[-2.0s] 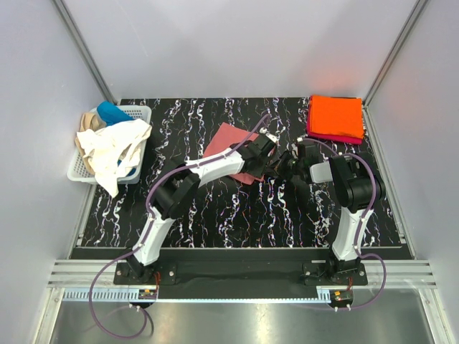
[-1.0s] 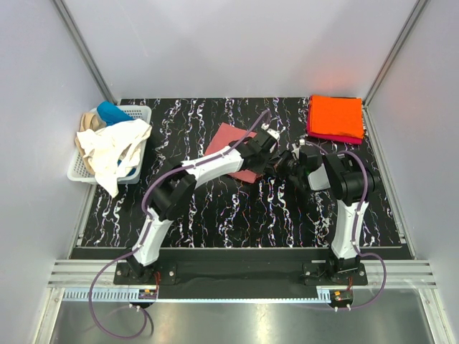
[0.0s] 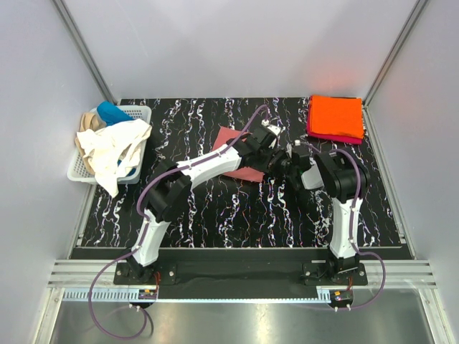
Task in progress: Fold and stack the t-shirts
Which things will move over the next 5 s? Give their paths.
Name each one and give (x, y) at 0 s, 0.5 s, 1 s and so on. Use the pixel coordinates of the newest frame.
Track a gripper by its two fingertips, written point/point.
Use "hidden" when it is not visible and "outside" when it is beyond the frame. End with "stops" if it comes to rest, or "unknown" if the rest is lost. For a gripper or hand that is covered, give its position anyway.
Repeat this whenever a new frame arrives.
robot's left gripper: (265, 168)/(265, 168) (265, 170)/(267, 171) (266, 165)/(269, 167) (256, 159)/(260, 160) (254, 176)/(258, 177) (231, 159)/(235, 159) (207, 169)/(211, 169) (205, 165)/(210, 164) (227, 142)/(231, 141) (225, 139)/(228, 138) (210, 140)/(215, 138)
robot's right gripper: (254, 164)/(255, 164) (258, 163)/(261, 166) (264, 167)/(266, 170) (269, 172)/(269, 172) (269, 161)/(269, 162) (272, 165)/(272, 165) (261, 168)/(261, 169) (265, 173)/(266, 174) (259, 142)/(260, 143) (261, 135)/(262, 135) (269, 129)/(275, 133)

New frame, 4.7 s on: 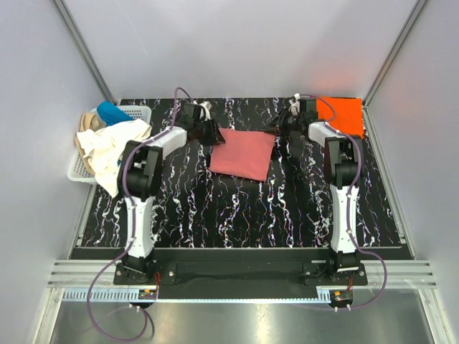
folded pink t-shirt: (242, 154) (242, 154) (241, 155) (240, 156) (240, 156) (242, 156) (245, 156) (253, 155) (286, 144) (316, 130) (329, 120)
robot's left gripper: (220, 142)/(224, 141) (211, 151)/(215, 149) (209, 165)/(212, 164) (202, 154)/(209, 152) (202, 165)/(208, 165) (200, 164)/(206, 164) (200, 164)/(206, 164) (200, 164)/(206, 164) (204, 166)/(209, 167) (206, 170)/(212, 171) (206, 174)/(212, 174)
robot's right gripper: (263, 130)/(264, 131) (270, 131)/(274, 134) (255, 169)/(258, 171) (260, 157)/(269, 161) (262, 138)/(273, 141) (258, 142)/(266, 144) (260, 145)/(260, 145) (274, 135)/(274, 135) (306, 128)/(306, 128) (336, 108)/(336, 108) (345, 99)/(345, 99)

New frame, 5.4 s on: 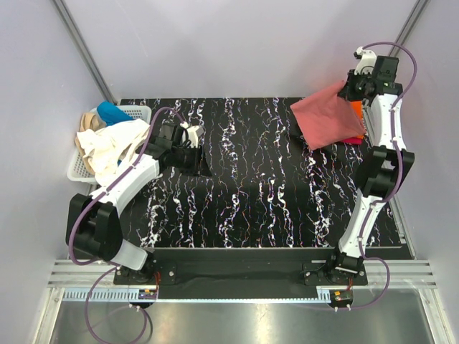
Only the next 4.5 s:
folded pink t-shirt: (327, 117) (324, 108) (332, 104) (337, 115) stops
robot's left gripper: (205, 175)/(211, 175) (205, 175)/(211, 175) (204, 175)/(210, 175) (204, 175)/(210, 176) (204, 176)/(210, 176) (205, 174)/(211, 174) (205, 175)/(211, 176) (207, 173)/(213, 173) (200, 137)/(217, 143) (196, 144)/(214, 151)
robot's right gripper: (340, 94)/(340, 94) (339, 86)/(339, 86) (351, 87)/(351, 87) (360, 97)/(368, 99) (359, 96)/(372, 100) (362, 95)/(362, 95) (365, 110)/(366, 111) (361, 94)/(366, 96) (288, 131)/(306, 140) (302, 136)/(321, 143)

